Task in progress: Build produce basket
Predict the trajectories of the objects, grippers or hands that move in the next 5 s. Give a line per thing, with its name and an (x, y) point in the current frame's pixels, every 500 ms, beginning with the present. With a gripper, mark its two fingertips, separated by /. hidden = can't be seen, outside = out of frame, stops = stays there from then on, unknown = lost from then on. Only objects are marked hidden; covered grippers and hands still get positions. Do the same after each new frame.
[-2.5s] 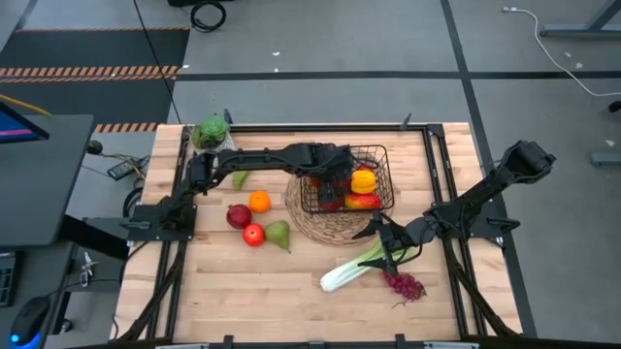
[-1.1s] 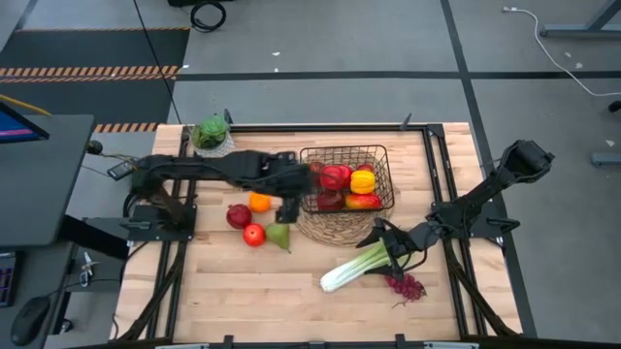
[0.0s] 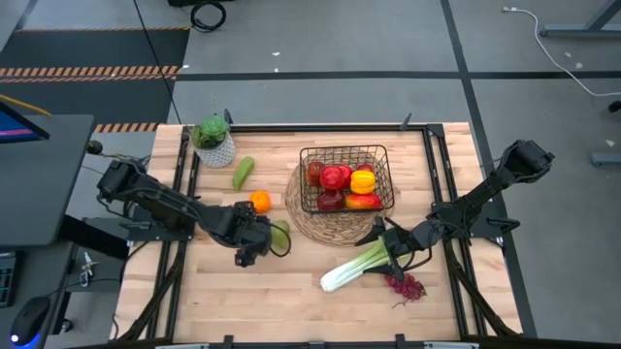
red tomato: hidden hidden hidden hidden (279, 215) (277, 211) (281, 216) (290, 221) (295, 216) (299, 208) (303, 201)
green pear: (278, 235) (281, 234) (283, 233) (276, 242) (270, 254) (272, 265) stops
robot's left gripper: (254, 221)/(255, 247) (254, 221)/(255, 245) (255, 220)/(256, 242) (271, 207)/(274, 232) (283, 201)/(283, 228) (279, 198)/(278, 225) (286, 203)/(283, 232) (302, 212)/(285, 227) (300, 196)/(291, 221) (289, 198)/(307, 202) (296, 205)/(313, 200)

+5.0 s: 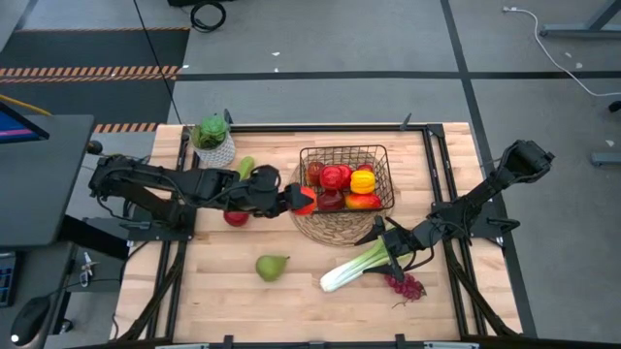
red tomato: (303, 201) (308, 206) (311, 224) (321, 201) (321, 192) stops
robot's left gripper: (296, 205)/(313, 200) (305, 199)/(313, 219) (312, 216)/(312, 235) (320, 188)/(328, 205) (315, 179)/(321, 199) (313, 183)/(318, 203) (310, 181)/(315, 204) (299, 176)/(302, 203) (265, 185)/(270, 211) (257, 188)/(261, 212) (258, 189)/(263, 211)

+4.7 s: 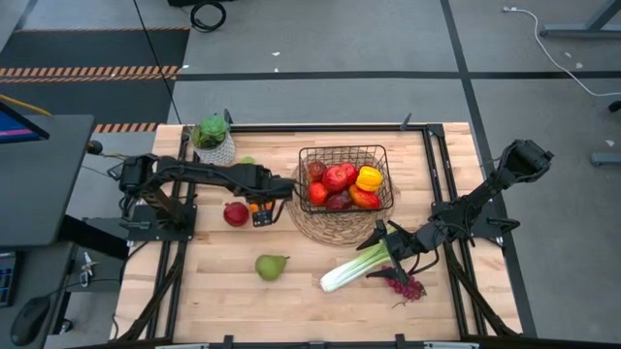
orange: (259, 202) (259, 201) (259, 200) (270, 203) (296, 210) (303, 216) (306, 219) (310, 219) (311, 220) (323, 228) (331, 223)
robot's left gripper: (261, 187)/(265, 211) (258, 191)/(264, 212) (257, 192)/(263, 211) (262, 185)/(267, 203) (298, 197)/(297, 216) (306, 210)/(301, 228) (311, 208)/(302, 232) (319, 211)/(304, 223) (321, 209)/(306, 226) (329, 215)/(319, 239) (330, 213)/(332, 233)

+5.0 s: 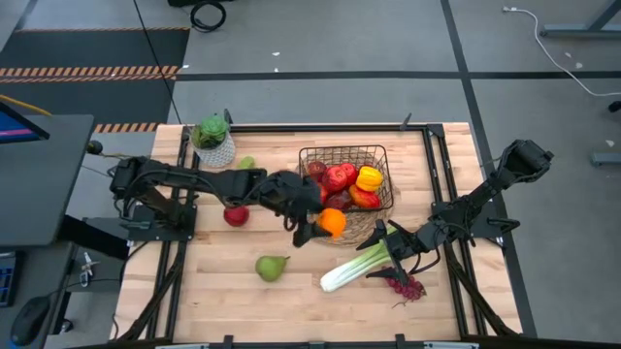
orange: (331, 223) (337, 206) (311, 223) (296, 224) (298, 233) (299, 235) (303, 234) (305, 233) stops
robot's left gripper: (330, 213)/(332, 233) (338, 203)/(337, 216) (312, 215)/(310, 232) (295, 219)/(295, 237) (299, 226)/(295, 244) (299, 227)/(293, 246) (307, 224)/(298, 244) (310, 223)/(300, 244) (309, 223)/(301, 243) (310, 226)/(302, 247) (312, 222)/(308, 243)
robot's right gripper: (365, 276)/(356, 250) (363, 272)/(354, 246) (360, 272)/(350, 245) (338, 247)/(333, 218) (314, 242)/(311, 214) (304, 249)/(296, 227) (299, 242)/(291, 220) (300, 240)/(292, 221) (299, 239)/(293, 223) stops

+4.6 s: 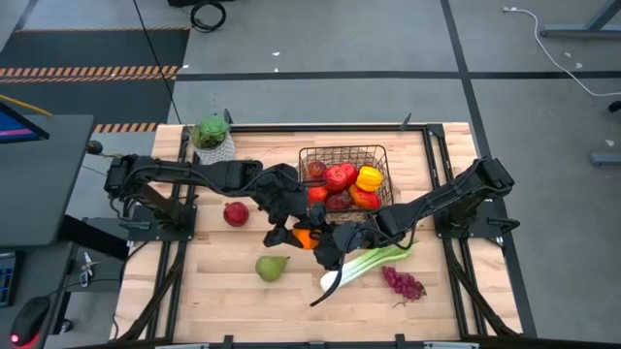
orange: (307, 236) (309, 234) (309, 232) (309, 231) (317, 235) (326, 239) (324, 238) hidden hidden (353, 158) (349, 159)
robot's left gripper: (311, 226)/(303, 246) (312, 216)/(313, 236) (313, 214)/(311, 236) (313, 212)/(310, 238) (301, 211)/(295, 238) (294, 206)/(289, 236) (291, 212)/(284, 242) (276, 213)/(271, 244) (276, 212)/(272, 244) (274, 215)/(271, 246) (272, 220)/(267, 251)
robot's right gripper: (300, 241)/(294, 225) (301, 242)/(295, 226) (301, 240)/(295, 224) (303, 239)/(296, 223) (317, 229)/(310, 215) (329, 239)/(317, 235) (320, 243)/(310, 234) (338, 197)/(334, 181) (346, 166)/(357, 154) (350, 168)/(362, 154) (355, 171)/(368, 154)

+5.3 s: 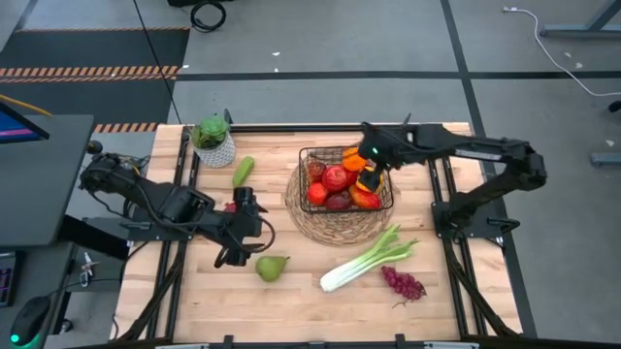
dark red pomegranate: (236, 214) (236, 214) (236, 214) (236, 214) hidden hidden hidden (264, 217) (266, 216) stops
robot's left gripper: (268, 212)/(266, 243) (248, 199)/(252, 225) (234, 194)/(244, 215) (226, 202)/(231, 226) (223, 208)/(229, 231) (244, 203)/(246, 227) (260, 206)/(260, 230) (268, 202)/(269, 227) (263, 207)/(269, 230) (264, 208)/(267, 230) (274, 204)/(274, 228)
robot's right gripper: (360, 174)/(372, 154) (350, 206)/(358, 182) (343, 213)/(352, 187) (344, 209)/(355, 183) (343, 210)/(353, 184) stops

